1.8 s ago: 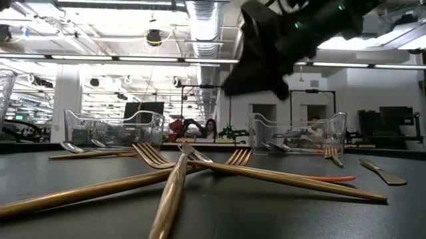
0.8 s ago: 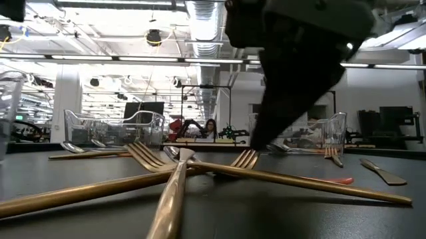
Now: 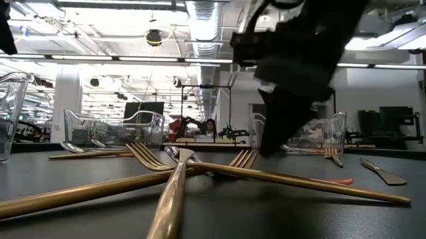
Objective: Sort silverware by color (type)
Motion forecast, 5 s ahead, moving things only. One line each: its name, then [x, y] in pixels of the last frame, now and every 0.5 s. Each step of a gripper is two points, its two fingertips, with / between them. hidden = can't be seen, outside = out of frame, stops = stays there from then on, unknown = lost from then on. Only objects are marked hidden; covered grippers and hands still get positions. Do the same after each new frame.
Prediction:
gold fork: [140, 181] [140, 181] [140, 181] [129, 176] [174, 167] [201, 166] stops
gold fork: [262, 175] [262, 175] [262, 175] [256, 174] [262, 169] [277, 173] stops
gold knife: [172, 194] [172, 194] [172, 194] [174, 194] [199, 195] [215, 197] stops
silver spoon with orange handle: [256, 171] [256, 171] [256, 171] [245, 170] [256, 165] [262, 128] [287, 94] [300, 96] [303, 139] [303, 150] [303, 150]
left gripper: [15, 53]/[12, 54] [26, 50]/[22, 51] [35, 46]/[31, 48] [38, 45]/[34, 47] [40, 45]/[36, 46] [42, 44]/[38, 46] [60, 40]/[56, 42] [79, 49]/[75, 51] [107, 67]/[104, 69] [114, 110]/[112, 111] [105, 134]/[103, 135]
right gripper: [266, 157]/[260, 153] [266, 143]/[262, 139] [229, 124]/[219, 115] [224, 154]/[215, 148] [248, 168]/[242, 165] [259, 129]/[255, 126] [287, 96]/[284, 94] [301, 98]/[298, 96] [290, 105]/[288, 104] [258, 95]/[254, 92] [247, 89]/[243, 85]

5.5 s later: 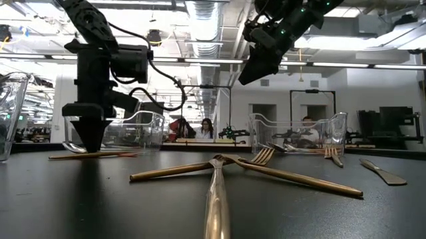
silver spoon with orange handle: [97, 151] [130, 130] [168, 94] [198, 91] [210, 93] [218, 94] [236, 96] [261, 99] [289, 99] [293, 139] [293, 149]
gold knife: [99, 154] [105, 143] [125, 154] [130, 157] stops
left gripper: [94, 152]/[91, 153] [130, 129]/[128, 131] [165, 96]/[162, 98] [195, 91]/[192, 94] [207, 92]/[204, 95] [215, 92]/[212, 95] [216, 88]/[214, 93] [211, 80]/[210, 89] [187, 102]/[186, 106] [182, 108]/[180, 111] [163, 89]/[159, 91]
right gripper: [243, 85]/[239, 80] [237, 97]/[235, 89] [227, 81]/[224, 72] [222, 73]/[221, 63] [222, 82]/[220, 74] [222, 96]/[219, 89] [238, 102]/[235, 97] [264, 103]/[262, 100] [292, 103]/[289, 100] [297, 104]/[294, 102] [280, 92]/[275, 89]

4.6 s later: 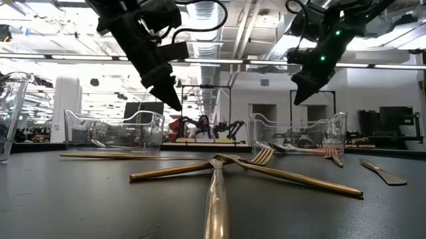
left gripper: [182, 108]/[180, 111] [158, 84]/[154, 86] [61, 82]/[56, 84] [30, 102]/[15, 104] [36, 80]/[31, 77] [64, 72]/[59, 74] [66, 88]/[61, 89] [59, 91]/[55, 92] [87, 84]/[83, 86] [124, 75]/[121, 78] [171, 74]/[168, 78]
right gripper: [297, 105]/[294, 103] [276, 89]/[270, 85] [269, 90]/[264, 86] [268, 88]/[263, 83] [268, 89]/[263, 84] [267, 88]/[261, 82] [266, 87]/[260, 81] [266, 86]/[260, 81] [284, 98]/[277, 93] [307, 112]/[299, 109] [334, 124]/[322, 122]

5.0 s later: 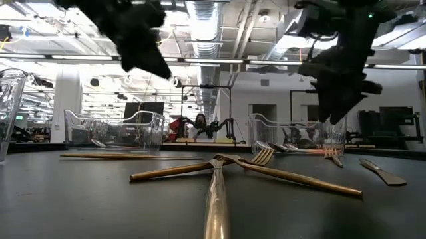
gold fork: [334, 157] [334, 157] [329, 151] [258, 85] [248, 75] [251, 79] [250, 77] [229, 69] [181, 58] [70, 33] hidden
left gripper: [171, 74]/[168, 78] [181, 109]/[177, 113] [198, 92]/[192, 98] [220, 66]/[211, 78] [238, 64]/[232, 76] [240, 57]/[234, 68] [240, 51]/[235, 60] [225, 46]/[221, 53] [186, 53]/[183, 57] outside outside
right gripper: [334, 124]/[322, 122] [339, 160]/[326, 160] [304, 147]/[300, 145] [248, 76]/[244, 71] [236, 63]/[233, 58] [240, 68]/[237, 64] [240, 67]/[237, 62] [240, 63]/[236, 58] [244, 64]/[240, 60] [245, 71]/[241, 68] [248, 81]/[244, 77]

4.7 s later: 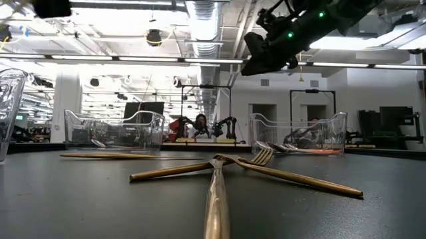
gold fork: hidden hidden hidden hidden hidden hidden hidden hidden hidden [271, 68] [217, 21]
left gripper: outside outside outside [104, 40]/[106, 52] [157, 44]/[158, 54] [172, 49]/[172, 59] [174, 50]/[173, 60] [171, 42]/[171, 52] [168, 30]/[169, 42] [169, 22]/[171, 35] [174, 3]/[177, 16]
right gripper: [244, 76]/[241, 72] [250, 84]/[247, 81] [267, 95]/[263, 91] [326, 113]/[322, 110] outside outside outside outside outside [286, 79]/[282, 74] [218, 30]/[215, 23]

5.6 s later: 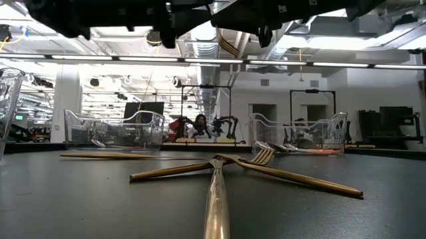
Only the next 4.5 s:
gold fork: [214, 20] [214, 22] [132, 25] hidden hidden hidden hidden hidden hidden hidden
left gripper: [213, 0]/[211, 15] [220, 7]/[217, 12] [136, 18]/[131, 22] outside outside outside [101, 9]/[104, 22] [118, 11]/[119, 23] [136, 14]/[135, 24] [146, 29]/[142, 37]
right gripper: [214, 27]/[211, 20] [214, 31]/[212, 22] [217, 36]/[213, 27] [220, 49]/[216, 40] [222, 52]/[219, 41] [272, 73]/[266, 63] [396, 131]/[380, 125] [333, 148]/[319, 143] [240, 154]/[228, 149] [249, 163]/[238, 159]

